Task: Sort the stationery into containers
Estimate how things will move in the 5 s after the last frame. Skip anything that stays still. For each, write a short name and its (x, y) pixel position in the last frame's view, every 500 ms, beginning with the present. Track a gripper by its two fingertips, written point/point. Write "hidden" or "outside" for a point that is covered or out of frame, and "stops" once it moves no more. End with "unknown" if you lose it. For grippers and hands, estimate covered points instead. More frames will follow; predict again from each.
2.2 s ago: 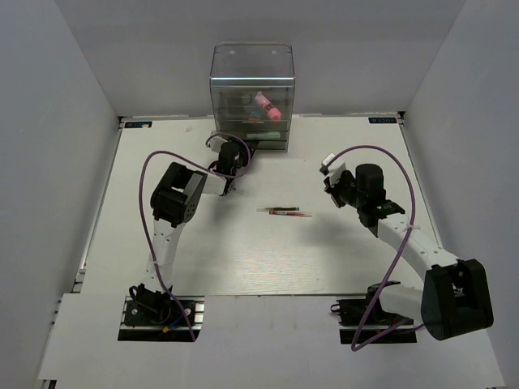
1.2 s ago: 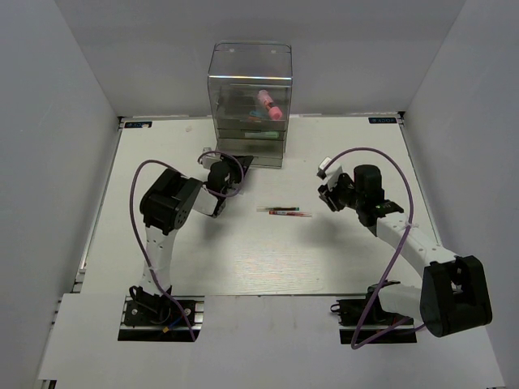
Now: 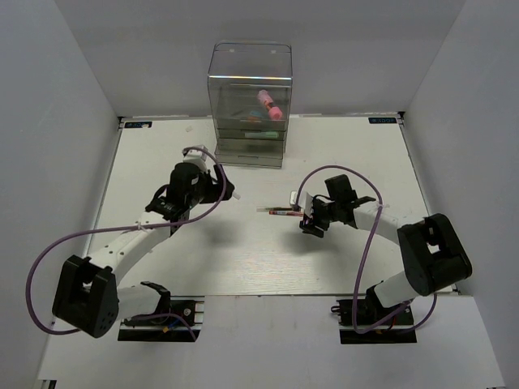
red pen: (290, 214) (290, 214) (291, 217) (281, 191) (262, 140) (260, 147) (256, 153) stops
dark purple pen: (225, 187) (225, 187) (225, 187) (225, 187) (225, 187) (225, 187) (225, 187) (225, 187) (225, 188) (223, 199) (229, 192)
robot's left gripper: (210, 188)/(232, 186) (202, 188)/(225, 188) (201, 188)/(225, 188) (204, 198)/(227, 195) (211, 208)/(232, 198) (221, 205)/(237, 189) (224, 199)/(239, 182) (222, 193)/(235, 179) (221, 195)/(227, 189) (223, 195)/(224, 195) (240, 172)/(241, 171)
robot's right gripper: (302, 231)/(304, 214) (299, 223)/(300, 210) (300, 218)/(300, 215) (298, 220)/(297, 217) (270, 145)/(271, 142) (265, 144)/(265, 141) (265, 152)/(266, 143) (286, 187)/(289, 178) (294, 197)/(298, 188) (295, 205)/(303, 188) (297, 208)/(309, 186)

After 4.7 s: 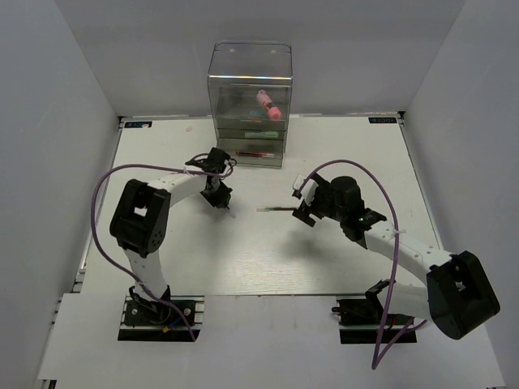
green pen: (278, 208) (278, 208) (278, 208) (278, 208) (278, 208) (278, 208) (278, 208) (281, 203) (273, 170) (261, 160) (258, 156)
dark purple pen: (223, 203) (232, 184) (241, 165) (251, 147) (251, 147) (251, 147) (251, 147) (251, 147) (251, 147) hidden hidden
robot's left gripper: (224, 205)/(225, 204) (248, 151)/(249, 149) (252, 150)/(253, 149) (253, 151)/(257, 137) (244, 167)/(256, 160) (208, 192)/(231, 194) (206, 197)/(228, 199) (226, 218)/(239, 206) (230, 205)/(236, 189) (225, 214)/(232, 199) (227, 206)/(228, 202)
robot's right gripper: (296, 210)/(307, 187) (299, 207)/(310, 187) (300, 206)/(312, 186) (298, 209)/(310, 186) (287, 215)/(289, 192) (284, 217)/(284, 197) (283, 213)/(282, 206) (287, 212)/(287, 212) (277, 160)/(277, 160) (266, 152)/(267, 146) (274, 156)/(274, 156)

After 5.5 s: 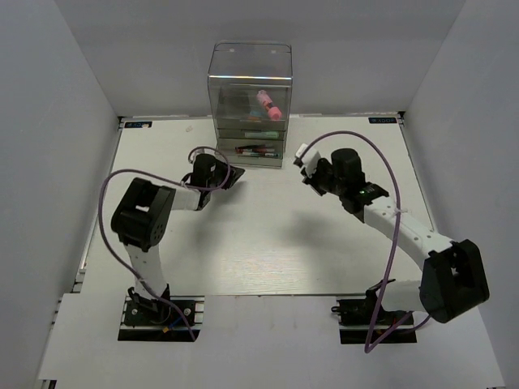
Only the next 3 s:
clear plastic drawer: (250, 146) (251, 141) (251, 134) (251, 130) stops
robot's left gripper: (243, 171)/(243, 170) (250, 163)/(250, 163) (254, 156)/(255, 155) (257, 151)/(257, 150) (258, 148)/(260, 143) (259, 161)/(262, 155) (243, 171)/(257, 165)
robot's right gripper: (305, 176)/(305, 176) (320, 174)/(320, 174) (323, 174)/(323, 174) (324, 176)/(324, 176) (324, 177)/(324, 177) (324, 179)/(324, 179) (322, 196)/(340, 177)

